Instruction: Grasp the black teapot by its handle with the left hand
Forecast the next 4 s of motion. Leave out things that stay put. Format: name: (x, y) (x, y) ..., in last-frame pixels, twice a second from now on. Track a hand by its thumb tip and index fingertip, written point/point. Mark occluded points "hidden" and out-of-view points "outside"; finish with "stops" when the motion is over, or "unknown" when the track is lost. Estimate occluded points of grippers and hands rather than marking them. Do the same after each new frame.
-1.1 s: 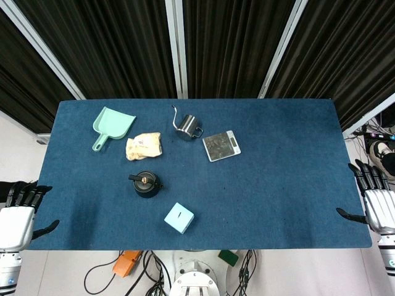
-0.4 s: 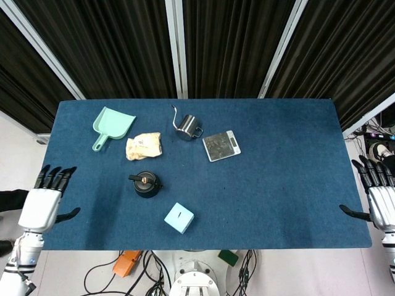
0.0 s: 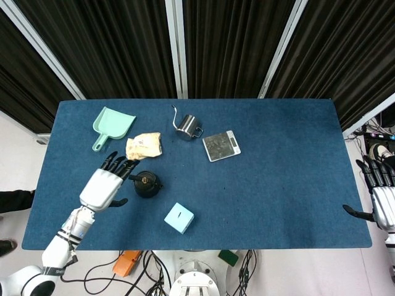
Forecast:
black teapot: (146, 184) (146, 184) (146, 184) (146, 184) (147, 186) (148, 186) (147, 184) (139, 177) (133, 175)
left robot hand: (127, 200)/(139, 161) (146, 195)/(154, 170) (147, 195)/(152, 172) (148, 195)/(152, 175) (148, 200)/(152, 180) (158, 203)/(151, 183) (166, 188)/(147, 177) (156, 175)/(140, 169) (148, 169)/(135, 167)

